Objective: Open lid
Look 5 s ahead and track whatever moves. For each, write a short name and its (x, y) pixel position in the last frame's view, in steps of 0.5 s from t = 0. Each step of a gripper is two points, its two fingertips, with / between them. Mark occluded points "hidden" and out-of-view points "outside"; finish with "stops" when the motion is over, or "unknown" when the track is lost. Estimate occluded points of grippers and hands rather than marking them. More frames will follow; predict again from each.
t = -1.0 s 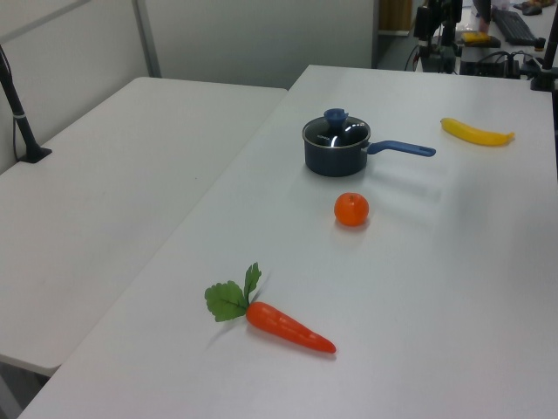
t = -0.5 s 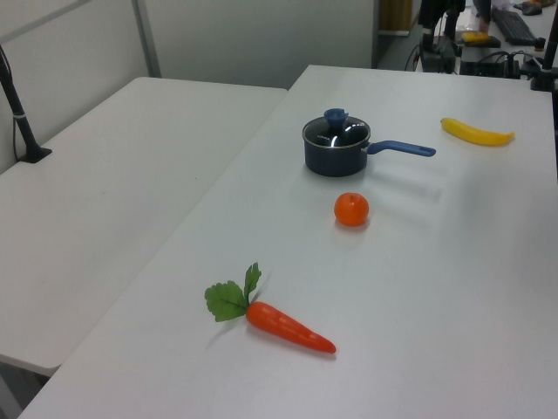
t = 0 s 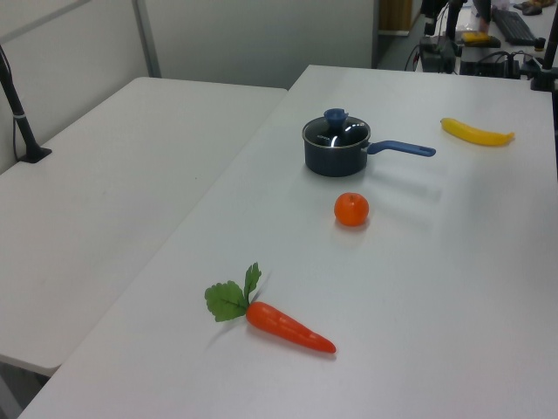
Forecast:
glass pot lid with blue knob: (337, 130) (337, 130) (337, 130) (337, 130) (337, 130) (337, 130) (337, 130) (337, 130) (337, 129) (340, 122) (359, 98)
gripper: (451, 25)/(430, 35) (423, 42)/(395, 49) (376, 85)/(345, 90) (360, 105)/(330, 111) (352, 107)/(323, 112) (349, 112)/(322, 118) (348, 117)/(322, 123) (348, 117)/(323, 122) (345, 118)/(326, 122) (345, 110)/(326, 113) (368, 85)/(349, 89)

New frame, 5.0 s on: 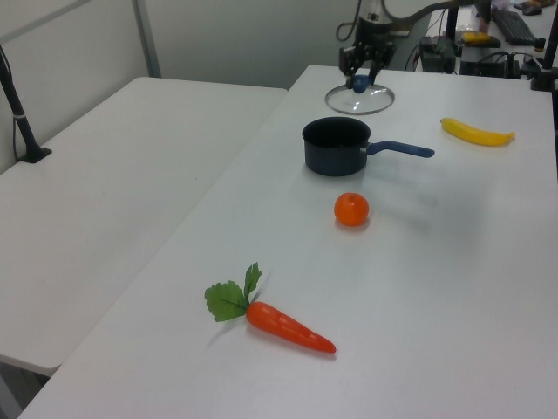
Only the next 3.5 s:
glass pot lid with blue knob: (360, 97) (407, 94) (411, 110) (409, 125) (408, 130) stops
gripper: (370, 84)/(351, 88) (416, 80)/(398, 84) (421, 99)/(404, 102) (417, 116)/(399, 120) (419, 118)/(398, 122) (420, 101)/(392, 105) (414, 75)/(386, 83) (432, 58)/(408, 71)

